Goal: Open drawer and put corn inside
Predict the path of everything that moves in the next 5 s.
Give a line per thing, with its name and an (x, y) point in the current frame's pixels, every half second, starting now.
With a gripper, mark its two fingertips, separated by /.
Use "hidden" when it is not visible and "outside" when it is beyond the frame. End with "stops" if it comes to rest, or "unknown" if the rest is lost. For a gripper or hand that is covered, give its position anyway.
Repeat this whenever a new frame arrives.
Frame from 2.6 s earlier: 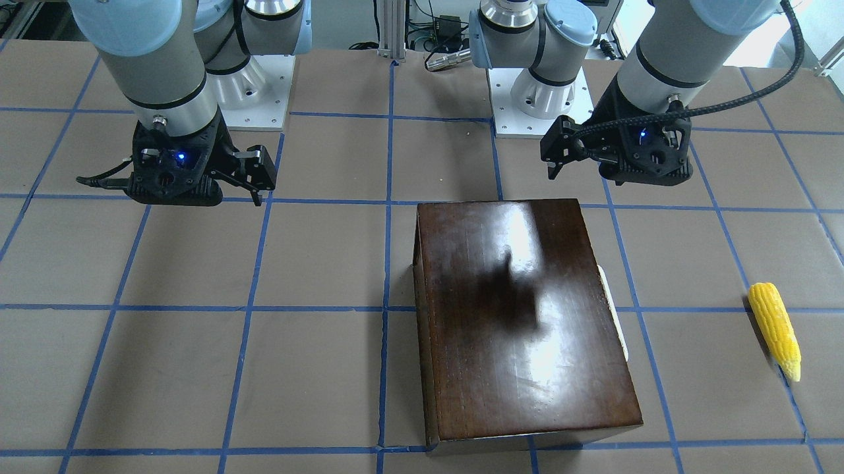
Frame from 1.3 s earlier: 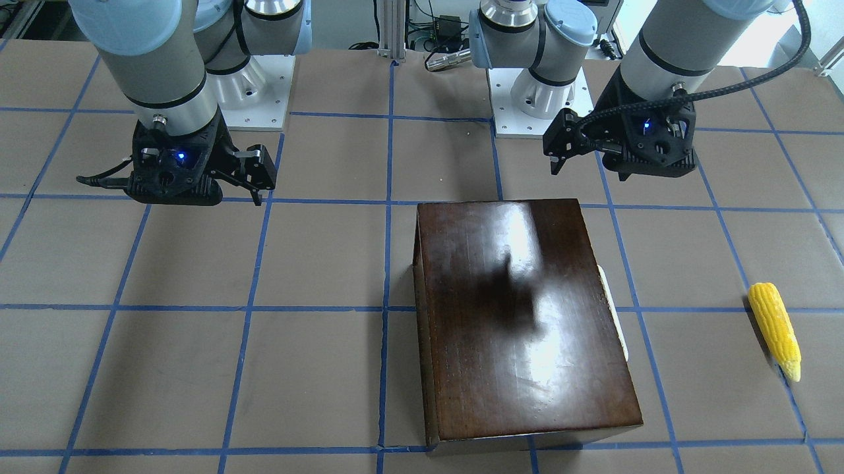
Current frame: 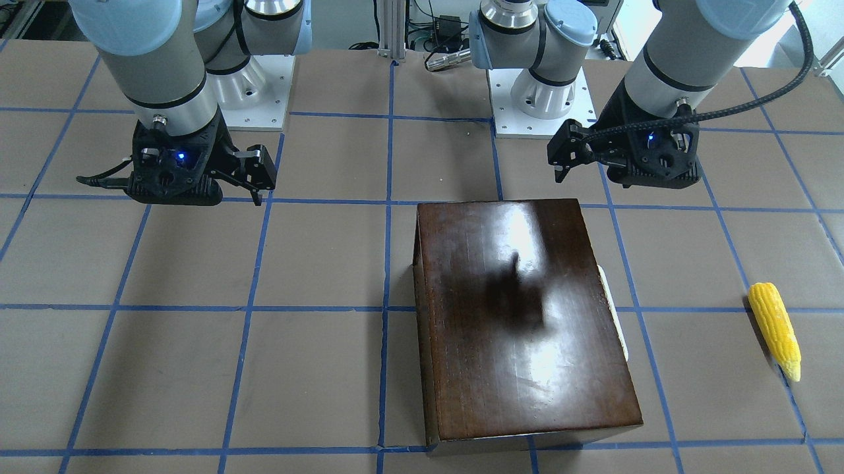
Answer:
robot's left gripper: (621, 180)/(560, 175) (624, 173)/(562, 168) (623, 171)/(561, 166) (651, 184)/(590, 182) (712, 205)/(653, 206) (733, 250)/(680, 247) (705, 292)/(657, 282) (683, 313)/(638, 299) (657, 320)/(617, 306) (644, 322)/(605, 309) (636, 323)/(598, 311)

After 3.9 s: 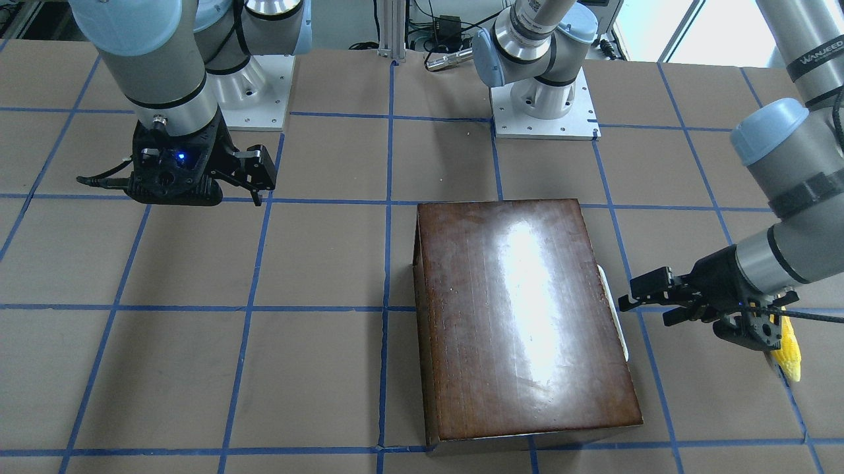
wooden drawer with white handle: (527, 320) (527, 320) (527, 320) (527, 320) (527, 320) (528, 320) (530, 320) (533, 320) (538, 320) (542, 320) (548, 320)
robot's left gripper: (663, 320)/(622, 306) (646, 321)/(607, 308) (638, 323)/(600, 311) (633, 324)/(596, 312) (632, 326)/(595, 313) (635, 325)/(598, 313) (640, 326)/(603, 314) (643, 327)/(605, 313) (648, 326)/(609, 313) (651, 329)/(612, 315) (663, 331)/(624, 317)

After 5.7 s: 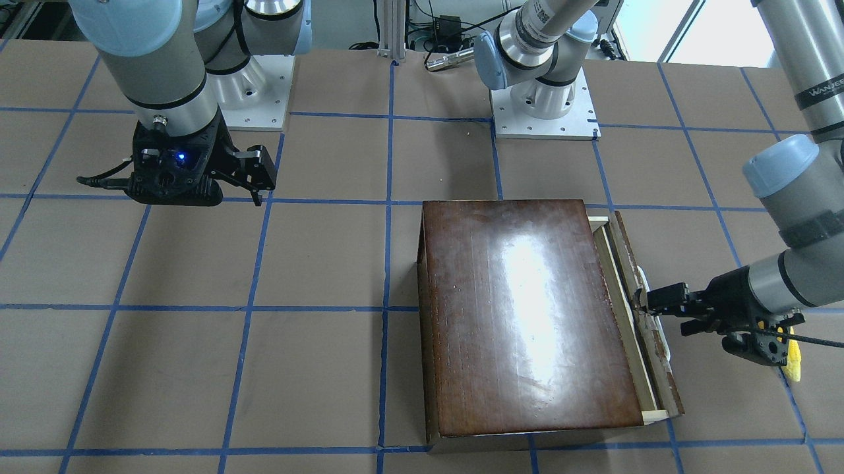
wooden drawer with white handle: (563, 319) (572, 319) (581, 319) (589, 319) (595, 319) (601, 320) (606, 320) stops
robot's left gripper: (677, 330)/(638, 315) (686, 328)/(646, 313) (697, 328)/(657, 313) (708, 331)/(668, 315) (720, 332)/(679, 316) (724, 332)/(682, 317) (725, 332)/(684, 317) (731, 330)/(689, 315) (741, 326)/(699, 310) (799, 311)/(752, 299) (831, 298)/(784, 295)

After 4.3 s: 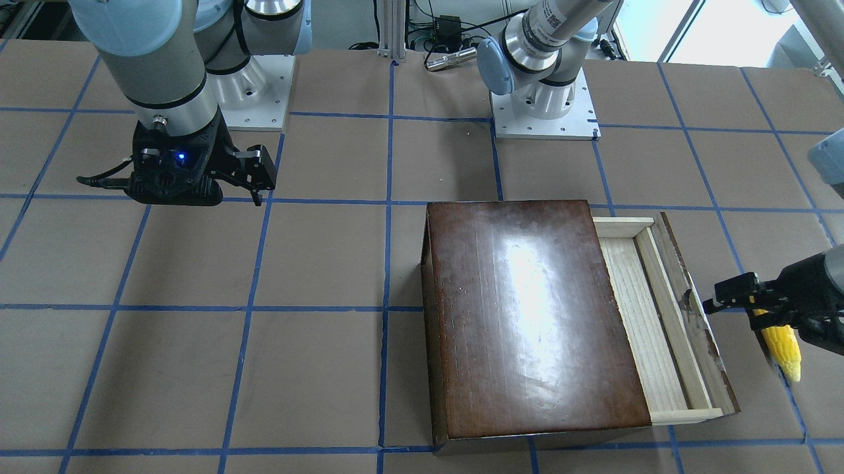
yellow corn cob: (774, 329) (774, 329) (774, 329) (774, 329) (782, 328) (797, 326) (812, 324) (791, 322) (770, 321) (722, 319) (662, 319)
robot's left gripper: (774, 318)/(728, 304) (825, 298)/(779, 292) (822, 308)/(778, 308) (811, 318)/(767, 320) (799, 328)/(757, 329) (788, 330)/(769, 330) (807, 325)/(795, 325) (829, 319)/(814, 317) (790, 319)/(775, 317) (695, 314)/(680, 315) (659, 316)/(646, 317)

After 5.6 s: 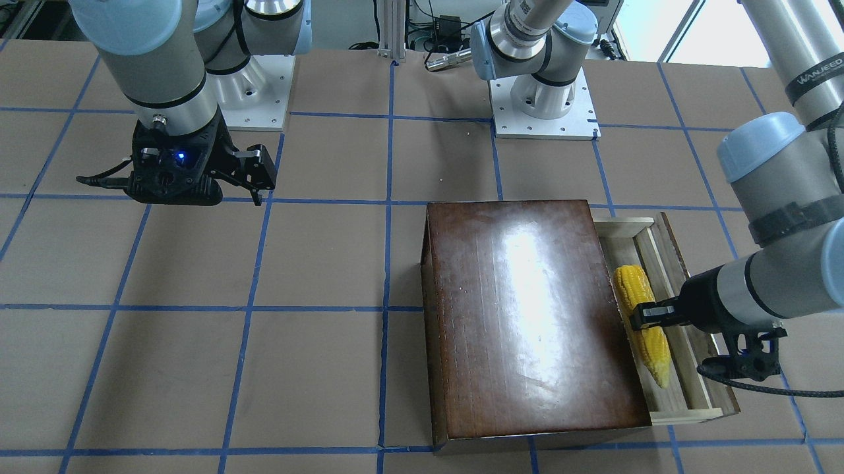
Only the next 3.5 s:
robot's left gripper: (644, 322)/(632, 323) (659, 321)/(620, 324) (677, 312)/(625, 315) (697, 281)/(639, 283) (629, 245)/(563, 241) (589, 221)/(526, 215) (600, 210)/(538, 206) (603, 202)/(542, 199)

